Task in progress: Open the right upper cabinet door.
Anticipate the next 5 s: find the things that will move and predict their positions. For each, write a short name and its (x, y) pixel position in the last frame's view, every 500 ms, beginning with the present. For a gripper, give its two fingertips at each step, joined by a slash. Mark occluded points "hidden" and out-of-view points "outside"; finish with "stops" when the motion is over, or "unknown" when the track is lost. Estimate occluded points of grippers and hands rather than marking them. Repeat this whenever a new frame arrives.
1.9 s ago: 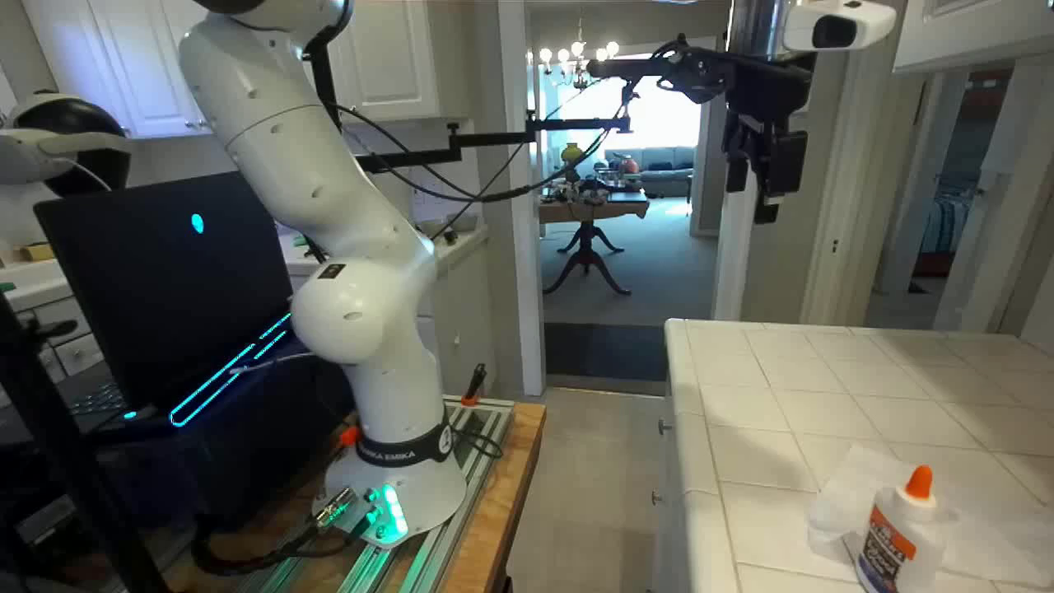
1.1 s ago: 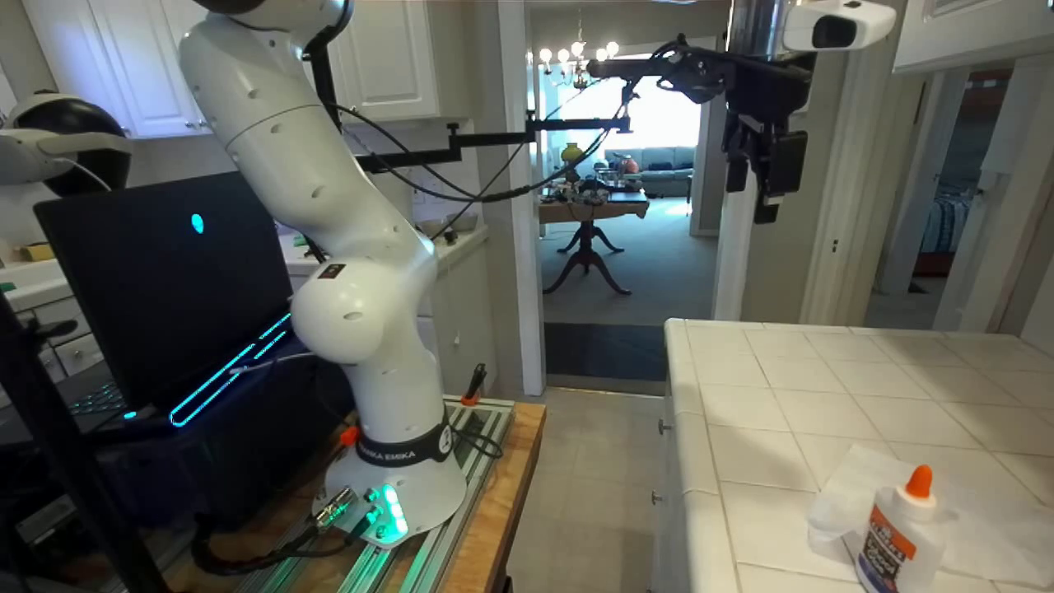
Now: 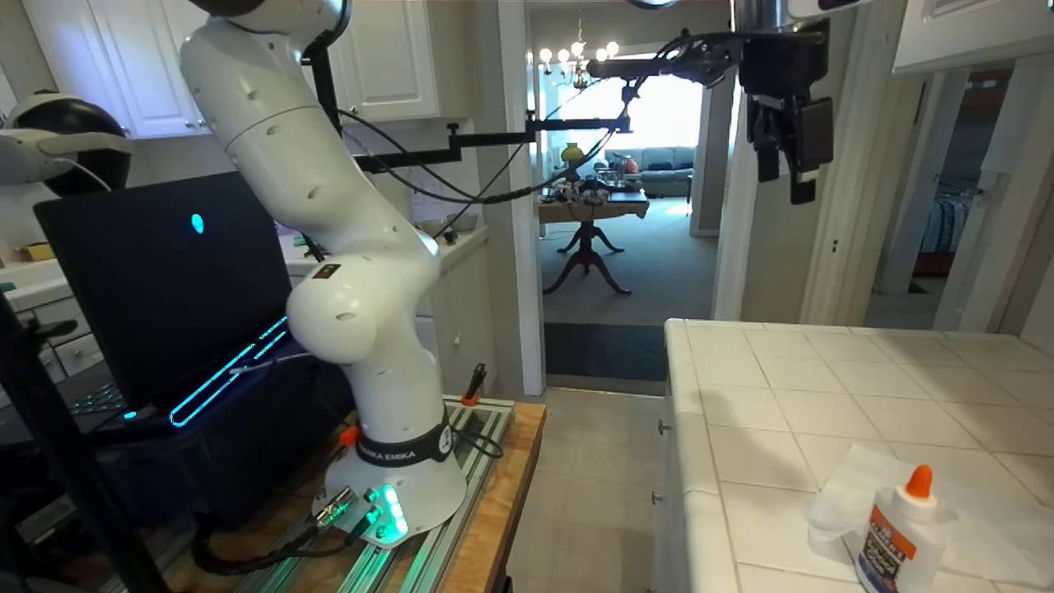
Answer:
gripper: (804, 201)/(773, 181) (870, 144)/(827, 144) (939, 67)/(880, 85) (1011, 10)/(934, 41) outside/(1002, 19) outside/(1034, 5) outside outside outside outside outside

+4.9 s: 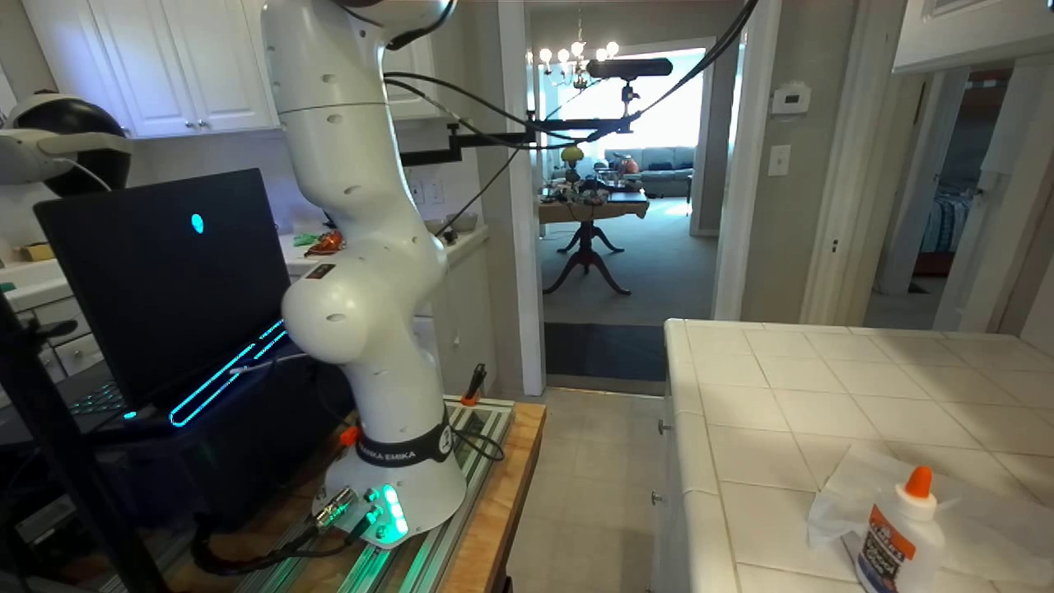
gripper: outside outside/(1024, 16) (992, 56)/(957, 70) (1006, 31)/(935, 62) outside/(969, 17) outside outside outside outside outside outside

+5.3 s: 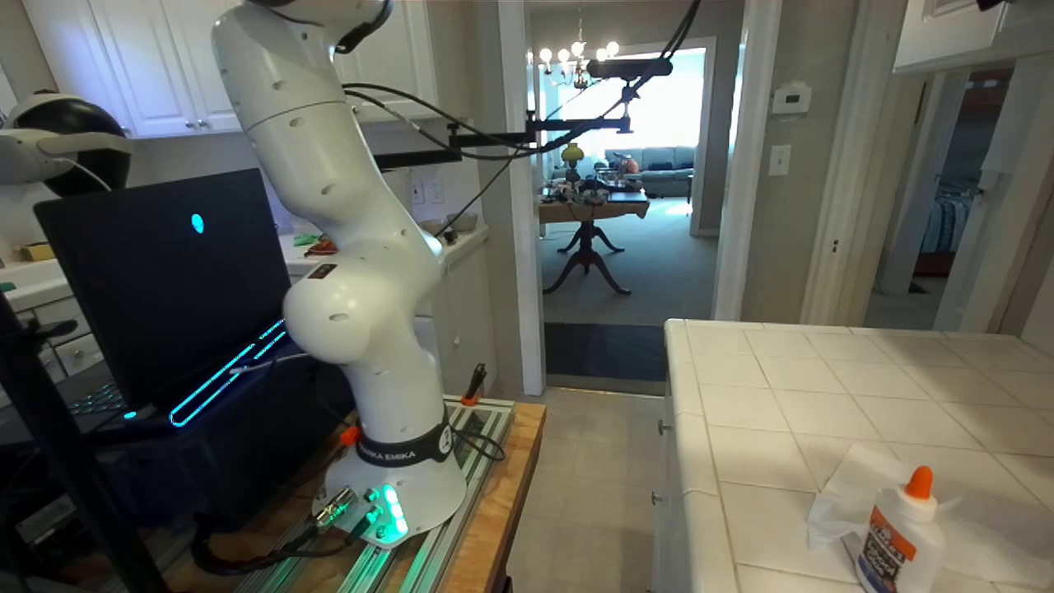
white cabinet door: (1026, 21) (995, 23) (965, 23) (939, 25) (924, 25) (911, 24) (899, 23) (890, 22) (875, 20) (850, 18) (836, 16)
gripper: outside outside/(951, 1) outside/(905, 2) outside/(867, 0) outside outside outside outside outside outside outside

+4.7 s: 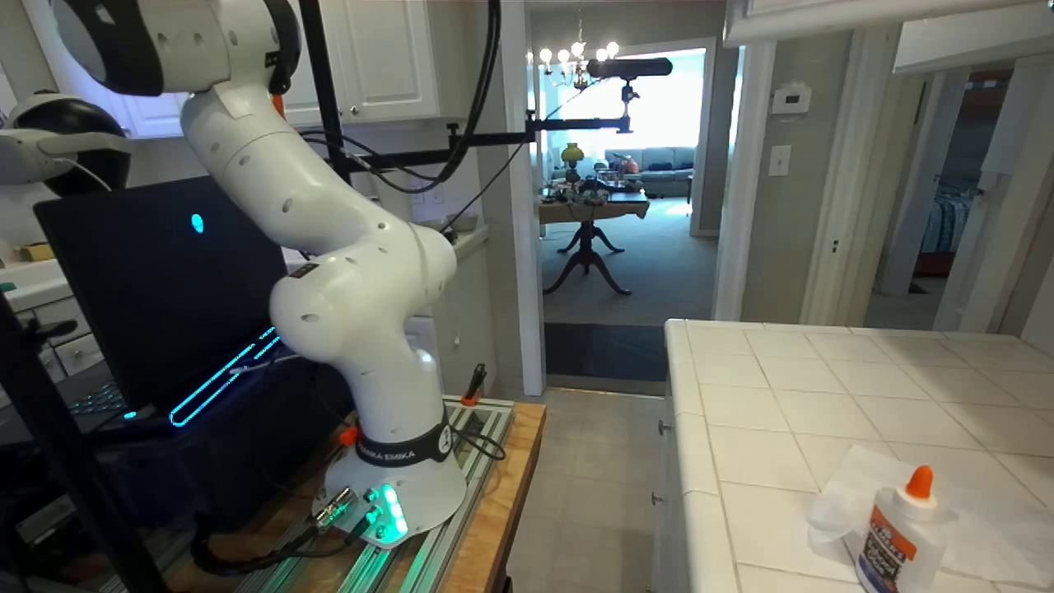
white cabinet door: (842, 16) (833, 15) (826, 15) (828, 15) (831, 15) (827, 15) (821, 15) (807, 13) (771, 7) hidden hidden

